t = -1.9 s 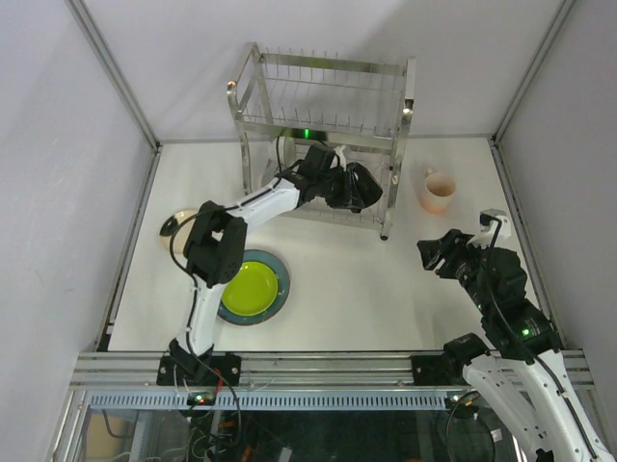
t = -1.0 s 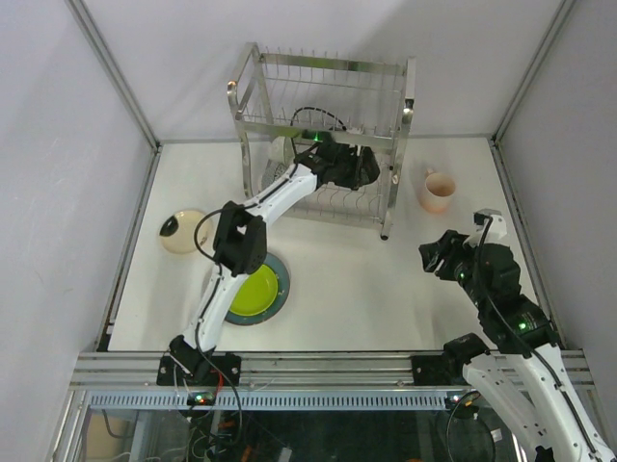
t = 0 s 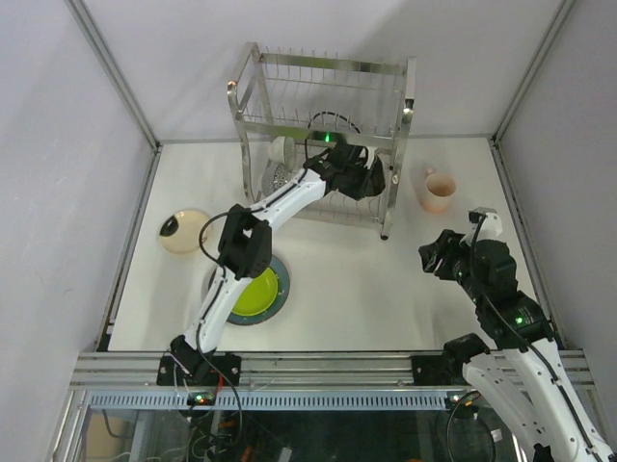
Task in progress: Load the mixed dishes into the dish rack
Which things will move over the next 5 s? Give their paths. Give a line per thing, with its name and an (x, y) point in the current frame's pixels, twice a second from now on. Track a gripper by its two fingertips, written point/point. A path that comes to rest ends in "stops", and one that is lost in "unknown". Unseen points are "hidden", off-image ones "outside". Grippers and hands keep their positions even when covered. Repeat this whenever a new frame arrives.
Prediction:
robot's left gripper: (363, 192)/(367, 194) (362, 191)/(373, 197) (364, 190)/(376, 195) (371, 181)/(381, 184) (367, 179)/(380, 182) (365, 174)/(381, 177) (355, 180)/(373, 184) (338, 178)/(359, 183) (333, 197)/(352, 202) (332, 202)/(350, 208) (322, 212)/(340, 219)
robot's right gripper: (422, 248)/(439, 250) (424, 249)/(441, 251) (423, 251)/(439, 253) (423, 251)/(439, 253) (421, 251)/(437, 253) (423, 253)/(439, 255) (425, 248)/(441, 252) (445, 225)/(459, 234) (455, 203)/(464, 213) (441, 192)/(448, 205) (421, 182)/(423, 197)

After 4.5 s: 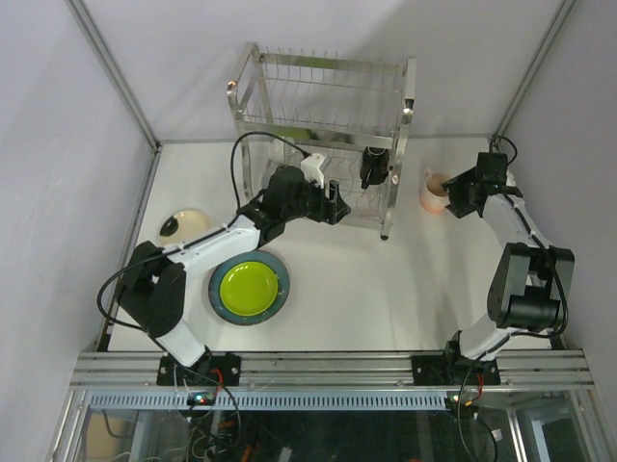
pink mug: (438, 192) (438, 192) (438, 192) (437, 192) (435, 192) (432, 195) (410, 208) (387, 220) (362, 233) (348, 231) (335, 230)
robot's left gripper: (332, 202)/(350, 209) (321, 211)/(340, 218) (315, 216)/(334, 222) (310, 211)/(331, 218) (304, 210)/(325, 217) (298, 209)/(319, 215) (310, 221)/(327, 228) (320, 244)/(328, 246) (327, 254)/(327, 250) (327, 263)/(329, 256) (331, 258)/(331, 249)
robot's right gripper: (439, 190)/(446, 204) (422, 181)/(422, 196) (433, 182)/(429, 195) (434, 192)/(429, 205) (426, 199)/(425, 200) (434, 210)/(434, 211) (447, 205)/(447, 206) (419, 210)/(419, 210) (367, 233)/(368, 233) (345, 232)/(346, 232) (340, 229)/(340, 229)

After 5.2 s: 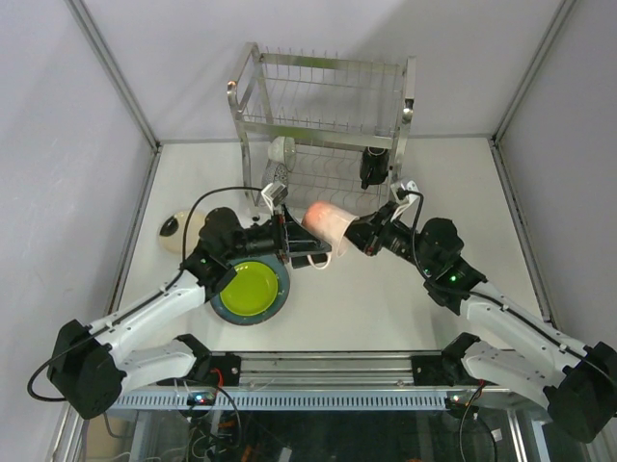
pink mug: (330, 229) (329, 229) (328, 228) (329, 224) (340, 202) (363, 189) (363, 186) (367, 189) (371, 189) stops
robot's left gripper: (332, 257)/(332, 248) (332, 253)/(331, 250) (331, 253)/(331, 252) (331, 250)/(332, 249) (338, 224)/(341, 223) (356, 205)/(360, 206) (355, 205)/(359, 206) (356, 206)/(360, 207) (361, 204)/(365, 206) (363, 203)/(367, 205) (365, 203)/(374, 208)
robot's right gripper: (336, 225)/(337, 225) (334, 220)/(335, 219) (334, 221)/(335, 220) (354, 219)/(364, 215) (414, 213)/(429, 213) (432, 227)/(449, 227) (435, 230)/(452, 230) (434, 234)/(451, 233) (433, 238)/(450, 237) stops

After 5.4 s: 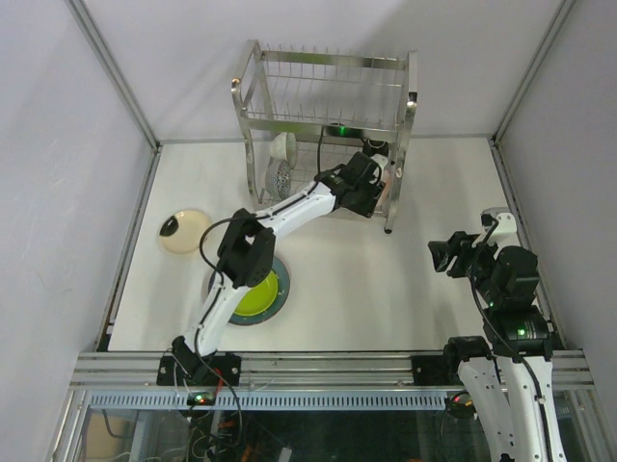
robot's left gripper: (362, 206)/(374, 212) (359, 203)/(374, 210) (348, 211)/(363, 218) (332, 216)/(349, 223) (276, 248)/(295, 252) (229, 286)/(236, 284) (213, 302)/(224, 297) (219, 295)/(222, 294) (221, 300)/(224, 298) (225, 296)/(228, 294) (228, 293)/(230, 292)
robot's right gripper: (430, 242)/(447, 241) (429, 243)/(446, 242) (423, 244)/(441, 243) (402, 254)/(418, 252) (331, 279)/(345, 276) (275, 276)/(287, 274) (271, 278)/(281, 276) (279, 262)/(289, 262) (278, 262)/(288, 262) (277, 267)/(288, 268) (272, 272)/(282, 272)

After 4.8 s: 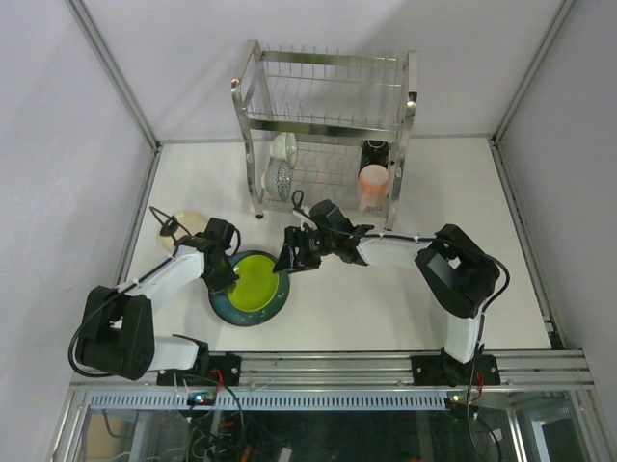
lime green plate: (253, 283) (254, 282) (256, 281) (268, 246) (332, 172) (387, 95) (392, 68) (399, 48) (402, 52) hidden hidden
robot's left gripper: (228, 293)/(230, 292) (229, 292)/(231, 291) (230, 290)/(232, 289) (204, 231)/(220, 224) (217, 195)/(235, 188) (242, 178)/(261, 175) (246, 165)/(260, 163) (251, 165)/(257, 165) (255, 174)/(262, 173) (255, 179)/(269, 177) (251, 180)/(270, 178)
robot's right gripper: (274, 272)/(286, 272) (266, 274)/(276, 274) (272, 277)/(272, 277) (287, 243)/(287, 243) (361, 174)/(362, 174) (415, 103)/(415, 103) (419, 77)/(419, 77) (423, 57)/(424, 57) (423, 58)/(423, 58) (418, 70)/(419, 70) (418, 73)/(418, 73)

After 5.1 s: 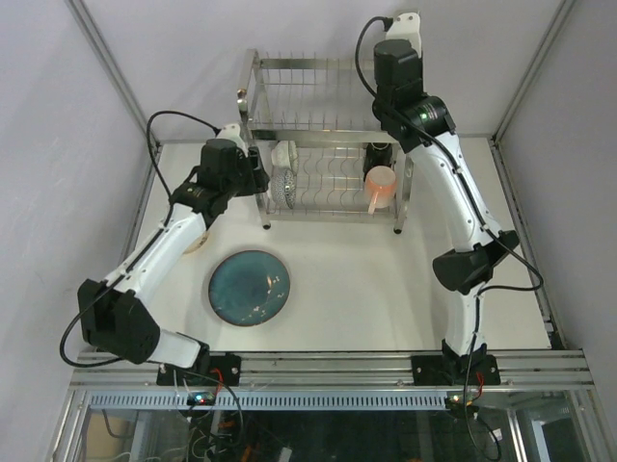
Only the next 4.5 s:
small cream plate with a black patch: (185, 232) (185, 232) (185, 232) (185, 232) (185, 232) (185, 232) (185, 232) (185, 231) (190, 227) (196, 223)
robot's left gripper: (249, 179)/(268, 177) (228, 179)/(251, 176) (219, 187)/(242, 183) (201, 217)/(222, 206) (183, 247)/(197, 227) (186, 263)/(190, 241) (193, 261)/(193, 242) (195, 256)/(194, 240) (195, 248)/(194, 245) (191, 244)/(191, 244)
robot's right gripper: (413, 74)/(413, 74) (409, 82)/(409, 82) (403, 88)/(407, 88) (401, 93)/(419, 93) (415, 82)/(440, 85) (463, 73)/(489, 82) (481, 77)/(505, 86) (480, 74)/(503, 82) (479, 71)/(501, 79) (444, 67)/(465, 71)

